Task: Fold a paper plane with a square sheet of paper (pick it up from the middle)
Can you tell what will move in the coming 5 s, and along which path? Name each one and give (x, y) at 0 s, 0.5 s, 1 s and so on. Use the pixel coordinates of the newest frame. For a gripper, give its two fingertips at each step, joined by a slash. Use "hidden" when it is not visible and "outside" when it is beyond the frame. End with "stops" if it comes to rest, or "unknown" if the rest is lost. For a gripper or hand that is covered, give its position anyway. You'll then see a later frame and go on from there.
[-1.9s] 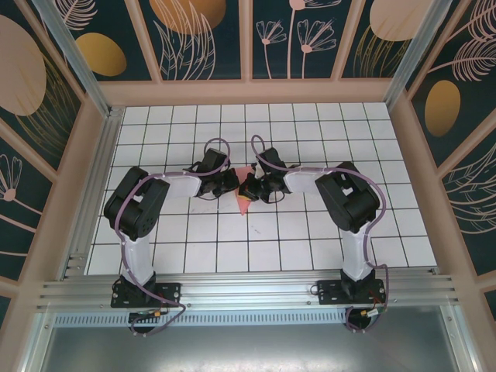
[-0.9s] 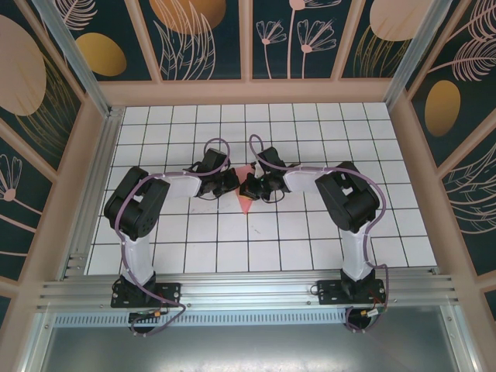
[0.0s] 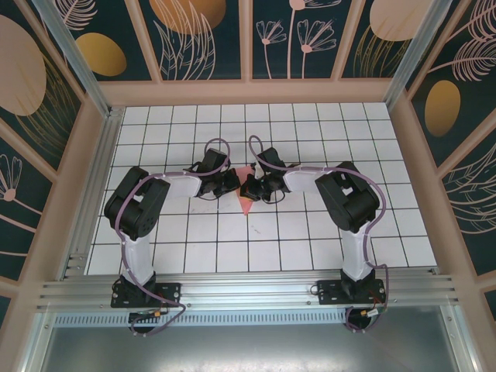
robot's left gripper: (238, 185)/(238, 185) (238, 185)/(238, 185) (235, 181)/(235, 180) (233, 183)/(234, 183) (237, 190)/(238, 190) (238, 190)/(238, 190) (234, 196)/(235, 195) (237, 194)/(237, 194) (236, 194)/(236, 194) (239, 186)/(239, 186) (236, 195)/(236, 194)

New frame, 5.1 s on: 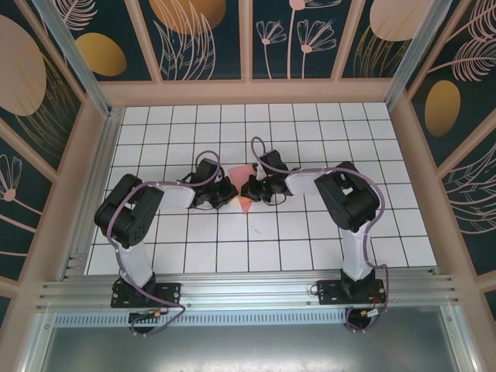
robot's right gripper: (241, 196)/(242, 196) (241, 196)/(242, 196) (241, 196)/(242, 196) (241, 196)/(242, 196) (241, 203)/(241, 203) (241, 208)/(242, 209) (243, 212)/(243, 212) (244, 218)/(244, 218) (246, 206)/(246, 206) (240, 211)/(241, 211) (249, 204)/(249, 204)

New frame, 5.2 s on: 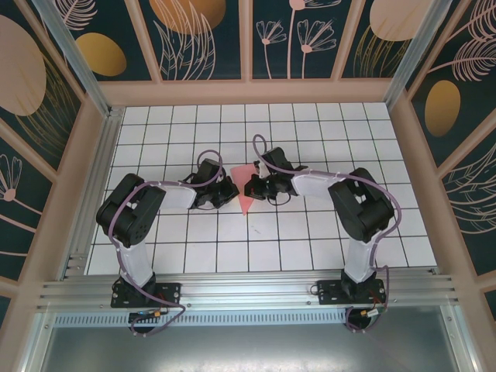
robot's left gripper: (237, 194)/(237, 194) (237, 194)/(237, 194) (238, 196)/(238, 196) (241, 210)/(241, 210) (243, 209)/(244, 208) (243, 212)/(243, 212) stops
robot's right gripper: (245, 194)/(245, 194) (245, 197)/(245, 198) (245, 198)/(245, 199) (244, 198)/(245, 198) (244, 198)/(244, 198) (244, 197)/(244, 198) (246, 195)/(247, 195) (248, 200)/(248, 201) (254, 187)/(254, 187) (262, 178)/(263, 178) (251, 197)/(251, 197)

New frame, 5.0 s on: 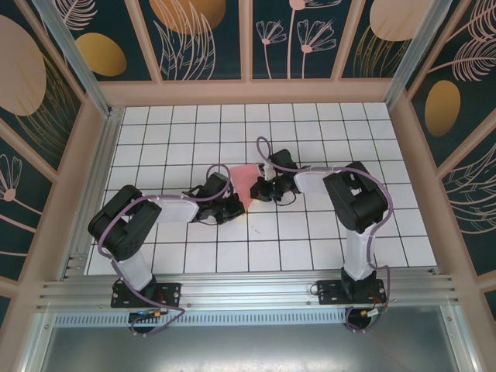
pink folded paper: (246, 184) (245, 185) (245, 186) (245, 186) (245, 186) (243, 186) (247, 189) (255, 192) stops
robot's left gripper: (242, 212)/(242, 212) (238, 213)/(239, 213) (222, 208)/(229, 204) (236, 201)/(239, 199) (237, 197)/(239, 196) (234, 201)/(236, 200) (233, 200)/(236, 198) (241, 203)/(244, 202) (246, 202)/(246, 202) stops
robot's right gripper: (251, 197)/(251, 197) (270, 173)/(272, 174) (257, 187)/(265, 191) (254, 191)/(261, 194) (253, 189)/(257, 191) (251, 188)/(255, 190) (257, 190)/(257, 191) (265, 199)/(265, 199) (265, 197)/(266, 197) (261, 196)/(263, 196) (256, 194)/(258, 195)

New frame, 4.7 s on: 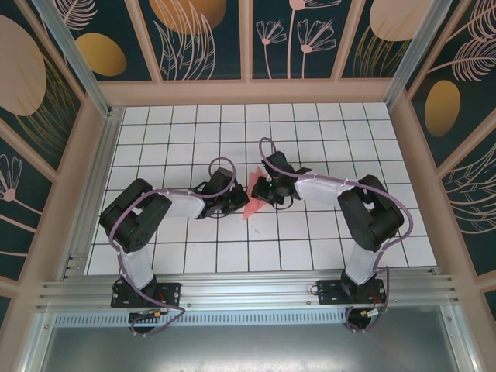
robot's left gripper: (247, 200)/(247, 200) (247, 200)/(247, 200) (247, 200)/(247, 200) (248, 201)/(248, 201) (242, 196)/(245, 193) (248, 194)/(249, 192) (247, 192)/(249, 190) (247, 190)/(249, 188) (248, 191)/(248, 190) (246, 190)/(246, 190) (246, 185)/(246, 185)
robot's right gripper: (255, 195)/(259, 197) (255, 192)/(258, 193) (253, 184)/(257, 186) (252, 186)/(255, 189) (252, 186)/(255, 188) (252, 186)/(254, 188) (252, 186)/(253, 187) (252, 186)/(253, 187) (252, 186)/(253, 186) (258, 189)/(264, 191) (254, 192)/(264, 195)

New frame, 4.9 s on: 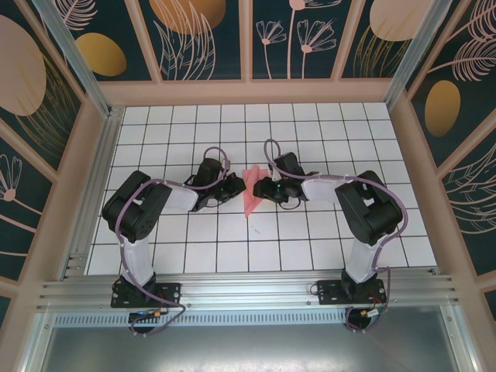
robot's left gripper: (246, 187)/(246, 186) (246, 184)/(246, 183) (247, 185)/(247, 184) (241, 187)/(245, 184) (239, 199)/(241, 197) (246, 202)/(248, 200) (247, 202)/(248, 201) (249, 202)/(249, 202) (243, 198)/(244, 198) (251, 195)/(251, 194) (253, 194)/(253, 194)
robot's right gripper: (255, 193)/(264, 196) (253, 192)/(263, 195) (252, 190)/(259, 193) (250, 192)/(257, 195) (251, 191)/(256, 193) (256, 190)/(257, 190) (257, 190)/(257, 191) (254, 187)/(255, 187) (257, 188)/(258, 188) (264, 194)/(264, 194) (260, 193)/(264, 194)

